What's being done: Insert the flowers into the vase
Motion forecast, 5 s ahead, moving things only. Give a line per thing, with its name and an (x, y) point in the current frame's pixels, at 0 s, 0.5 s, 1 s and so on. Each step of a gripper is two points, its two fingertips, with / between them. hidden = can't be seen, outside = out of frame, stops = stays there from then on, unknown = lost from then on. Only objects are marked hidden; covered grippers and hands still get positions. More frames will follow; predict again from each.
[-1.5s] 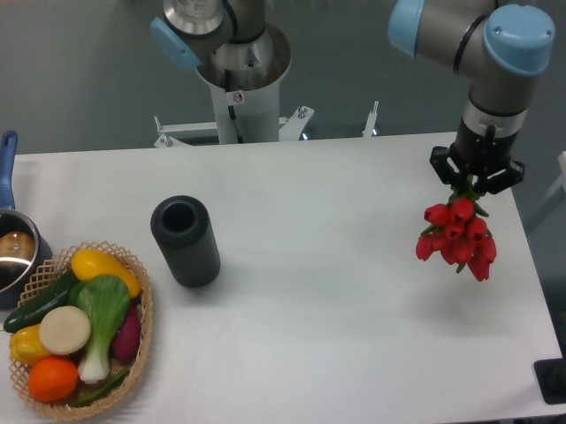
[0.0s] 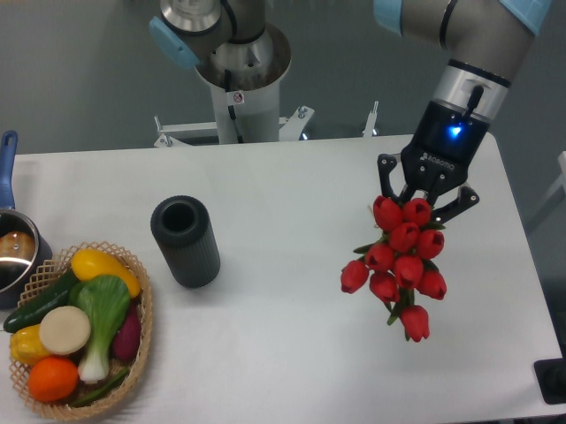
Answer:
red tulip bouquet: (398, 263) (367, 237) (329, 195) (270, 159) (207, 134) (167, 129) (151, 134) (150, 148) (152, 163) (154, 186) (157, 195)
gripper: (398, 240)/(398, 240) (362, 234)/(362, 234) (335, 206)/(334, 206) (280, 170)/(278, 168) (221, 147)/(219, 144) (178, 149)/(176, 147) (165, 152)/(163, 150) (164, 166)/(162, 163) (164, 178)/(160, 173) (175, 199)/(160, 181) (192, 208)/(159, 166)

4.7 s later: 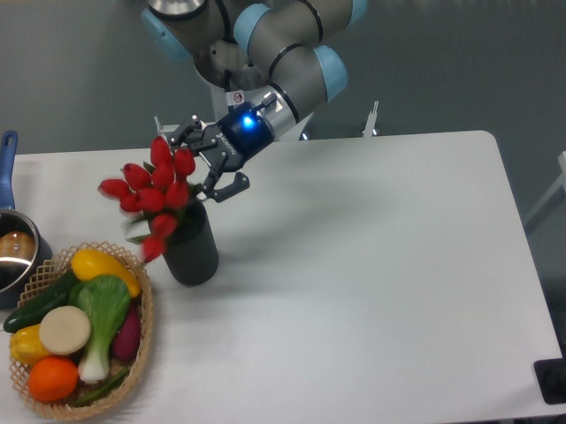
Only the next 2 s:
gripper: (184, 206)/(158, 172) (195, 208)/(161, 167) (237, 200)/(197, 164) (351, 171)/(301, 154) (471, 168)/(416, 158)

